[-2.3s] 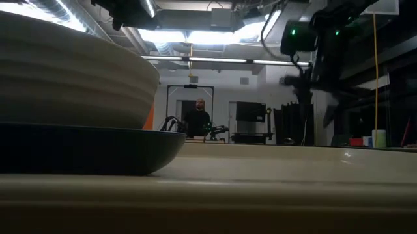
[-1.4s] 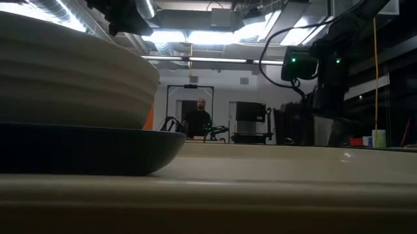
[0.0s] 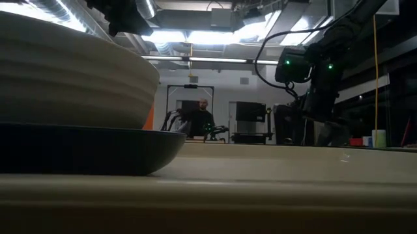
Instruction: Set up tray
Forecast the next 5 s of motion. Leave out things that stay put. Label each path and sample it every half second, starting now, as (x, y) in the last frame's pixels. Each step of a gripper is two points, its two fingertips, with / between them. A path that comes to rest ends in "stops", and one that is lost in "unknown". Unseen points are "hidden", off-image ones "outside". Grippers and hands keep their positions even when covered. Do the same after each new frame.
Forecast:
robot's left gripper: (151, 35)/(152, 34) (151, 35)/(152, 34) (151, 35)/(152, 34) (151, 36)/(152, 34) (151, 36)/(151, 34) (151, 36)/(151, 34) (151, 36)/(151, 34) (150, 36)/(151, 35) (150, 36)/(151, 35) (146, 42)/(147, 41) (146, 41)/(147, 40)
robot's right gripper: (292, 153)/(313, 158) (290, 153)/(311, 158) (291, 153)/(311, 159) (294, 153)/(314, 158) (284, 126)/(301, 134) (278, 111)/(292, 122) (273, 100)/(283, 106) (281, 138)/(283, 135) (275, 145)/(274, 143) (281, 139)/(282, 140) (267, 139)/(268, 139)

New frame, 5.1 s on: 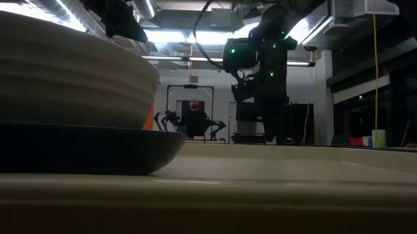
teal cloth napkin: hidden hidden hidden hidden hidden hidden hidden (274, 113) (299, 93) (325, 72) (351, 63)
robot's right gripper: (268, 143)/(269, 143) (270, 155)/(270, 151) (272, 159)/(273, 153) (273, 157)/(275, 150) (272, 156)/(274, 151) (280, 153)/(280, 153) (276, 126)/(276, 126) (278, 78)/(278, 78) (272, 38)/(273, 38) outside outside

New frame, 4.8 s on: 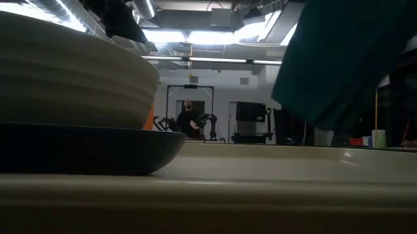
teal cloth napkin: (340, 60) (366, 68) (342, 66) (377, 62) (378, 88) (409, 62) (381, 130) (350, 142) (346, 152) (348, 162) (349, 166)
robot's right gripper: outside outside outside outside outside outside (404, 74)/(404, 74) (325, 104)/(325, 105) (304, 117)/(301, 125) (283, 121)/(282, 132) (303, 117)/(303, 118)

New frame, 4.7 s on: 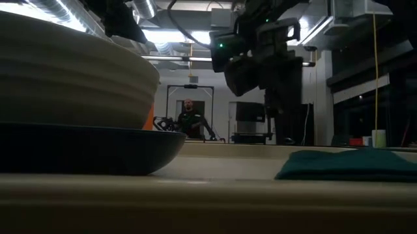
teal cloth napkin: (349, 166) (349, 166) (349, 166) (349, 166) (344, 165) (331, 163) (320, 161) (316, 160) (317, 160) (315, 160) (311, 160)
robot's left gripper: (146, 42)/(146, 41) (146, 42)/(146, 41) (146, 42)/(146, 41) (146, 42)/(146, 41) (143, 34)/(144, 33) (142, 31)/(142, 30) stops
robot's right gripper: (298, 112)/(298, 121) (300, 124)/(300, 124) (331, 143)/(331, 143) (342, 147)/(342, 147) (366, 171)/(366, 171) (337, 171)/(337, 171) (310, 170)/(310, 170) (310, 155)/(310, 155) (286, 156)/(286, 156) (299, 155)/(299, 155) (294, 164)/(294, 164)

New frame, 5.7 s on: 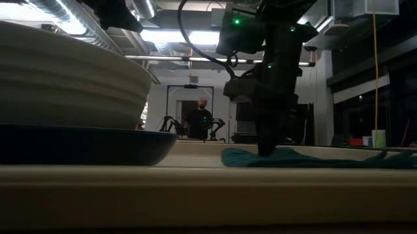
robot's right gripper: (262, 159)/(262, 159) (255, 148)/(255, 148) (272, 111)/(272, 111) (312, 137)/(312, 137) (349, 168)/(349, 168) (383, 178)/(383, 178) (399, 178)/(399, 178) (351, 131)/(351, 131) (363, 156)/(363, 156) (384, 174)/(384, 174) (405, 179)/(405, 179)

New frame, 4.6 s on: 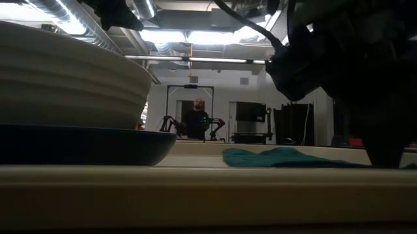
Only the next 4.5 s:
robot's left gripper: (142, 29)/(143, 28) (142, 29)/(143, 28) (142, 29)/(143, 28) (148, 6)/(148, 4) outside (136, 13)/(136, 11) (136, 13)/(136, 11) (135, 18)/(135, 17) stops
robot's right gripper: (389, 177)/(389, 177) (405, 179)/(405, 179) (357, 138)/(357, 138) (227, 1)/(227, 1) outside (206, 15)/(206, 15) (207, 44)/(208, 45) (198, 48)/(198, 49) (196, 28)/(198, 36) (188, 57)/(192, 68)

